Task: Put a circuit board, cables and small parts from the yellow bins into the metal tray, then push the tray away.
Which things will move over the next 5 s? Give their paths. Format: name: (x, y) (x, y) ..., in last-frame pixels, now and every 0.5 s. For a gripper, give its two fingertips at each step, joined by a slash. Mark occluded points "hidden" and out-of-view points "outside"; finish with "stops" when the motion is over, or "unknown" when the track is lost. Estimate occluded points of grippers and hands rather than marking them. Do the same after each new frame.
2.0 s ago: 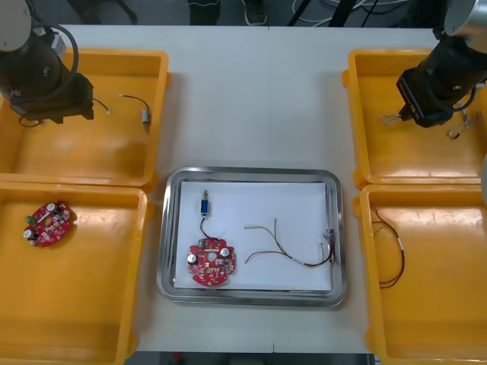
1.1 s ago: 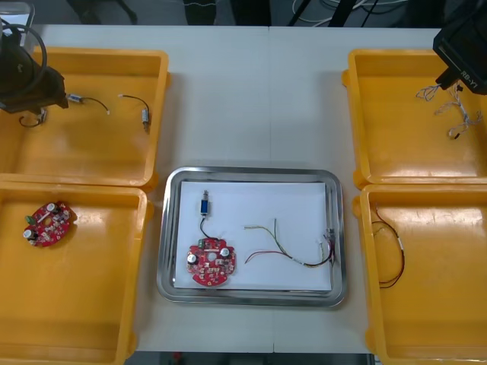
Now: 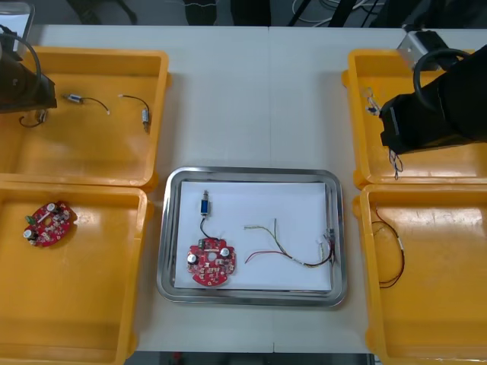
white twisted cable: (384, 133) (361, 164) (327, 190) (298, 200) (289, 204) (287, 205) stops
gold solenoid with black lead: (37, 118) (37, 118) (37, 118) (37, 118) (37, 118) (45, 117) (46, 119) (35, 116) (46, 114) (97, 119) (147, 124)
robot's left gripper: (56, 107)/(33, 110) (55, 114)/(32, 117) (59, 115)/(36, 118) (61, 112)/(38, 115) (63, 112)/(41, 115) (57, 114)/(51, 115) (58, 120)/(52, 121) (50, 120)/(43, 120) (62, 118)/(55, 118) (83, 121)/(75, 121) (156, 115)/(149, 118)
robot's right gripper: (385, 141)/(385, 141) (366, 176)/(367, 176) (335, 196)/(336, 195) (313, 205)/(313, 204) (298, 211)/(298, 210) (294, 211)/(295, 210) (289, 222)/(296, 200) (297, 226)/(303, 203) (309, 222)/(316, 197) (306, 184)/(318, 161) (337, 151)/(356, 133)

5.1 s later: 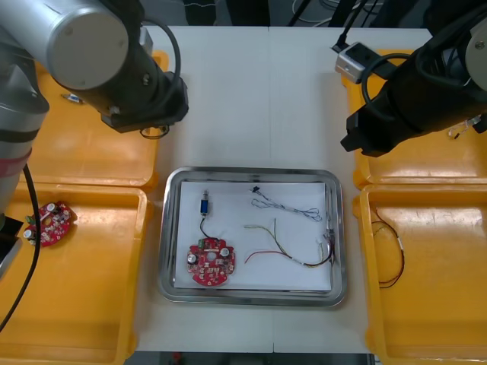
gold solenoid with black lead: (157, 125) hidden hidden hidden hidden hidden hidden hidden (217, 204) stops
robot's left gripper: (167, 121)/(160, 123) (200, 162)/(193, 164) (207, 183)/(200, 184) (221, 198)/(214, 199) (223, 202)/(217, 203) (224, 202)/(218, 203) (233, 200)/(210, 205) (238, 200)/(213, 204) (211, 180)/(185, 187) (156, 148)/(127, 154) (105, 146)/(77, 152)
robot's right gripper: (344, 147)/(364, 131) (393, 119)/(418, 112) (446, 123)/(475, 120) (471, 149)/outside (477, 171)/outside (476, 187)/outside (475, 187)/outside (474, 187)/outside (473, 187)/outside (461, 187)/outside (399, 188)/(424, 178)

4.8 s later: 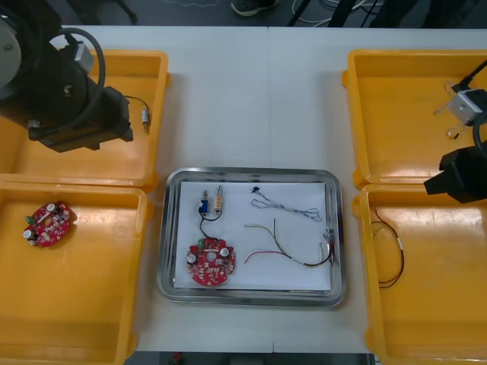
robot's left gripper: (127, 139)/(99, 147) (79, 158)/(49, 162) (43, 187)/(12, 189) (34, 210)/(3, 212) (36, 207)/(5, 208) stops
robot's right gripper: (424, 189)/(451, 183) (363, 202)/(383, 184) (294, 248)/(309, 222) (288, 277)/(291, 246) (276, 293)/(278, 263) (262, 302)/(265, 273) (253, 312)/(256, 283) (250, 318)/(252, 290) (244, 316)/(246, 289) (242, 310)/(243, 293) (242, 306)/(243, 297)

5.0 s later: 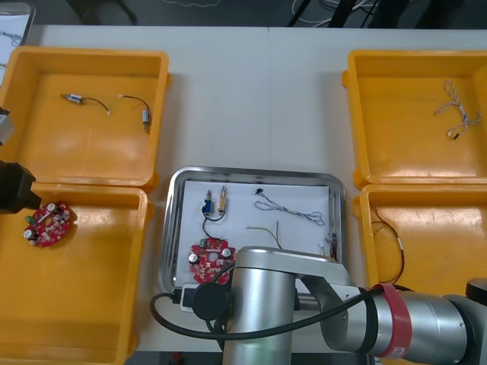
white twisted cable: (288, 209) (285, 197) (284, 178) (289, 158) (296, 143) hidden hidden hidden hidden hidden hidden
gold solenoid with black lead: (220, 204) (216, 198) (216, 182) (223, 161) (231, 142) (230, 130) (229, 118) hidden hidden hidden (225, 79)
metal tray with white liner: (253, 238) (254, 227) (256, 206) (262, 183) (266, 166) (262, 156) (259, 143) (258, 132) (255, 126) (256, 111) (256, 98)
red circuit board: (212, 262) (214, 256) (216, 238) (222, 214) (227, 191) (223, 177) (221, 163) (220, 153) (218, 151) (220, 136) (221, 122)
blue solenoid with black lead: (208, 212) (205, 208) (205, 191) (212, 170) (221, 150) (219, 137) hidden hidden hidden hidden (215, 85)
multicoloured wire harness: (293, 252) (291, 239) (292, 217) (298, 195) (301, 179) (297, 169) (293, 158) (291, 147) (289, 139) (290, 125) (289, 112)
robot's right gripper: (242, 306)/(243, 297) (248, 295)/(248, 287) (250, 274)/(250, 267) (259, 250)/(259, 243) (263, 228)/(263, 221) (256, 216)/(256, 210) (250, 203)/(250, 196) (247, 189)/(247, 182) (248, 184)/(248, 178) (248, 169)/(248, 163) (248, 152)/(248, 145)

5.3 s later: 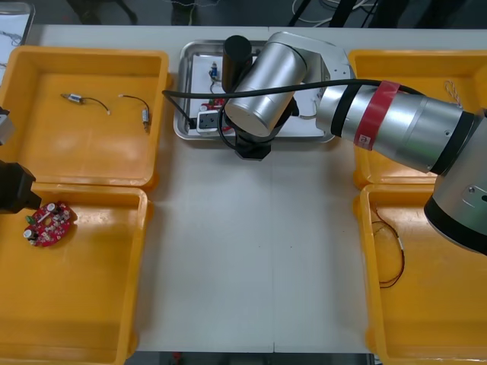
robot's right gripper: (246, 143)/(246, 137) (244, 139)/(244, 129) (246, 144)/(248, 122) (251, 150)/(252, 126) (277, 171)/(280, 144) (294, 150)/(313, 130) (374, 158)/(399, 145) (466, 178)/outside outside (478, 213)/outside (475, 217)/outside

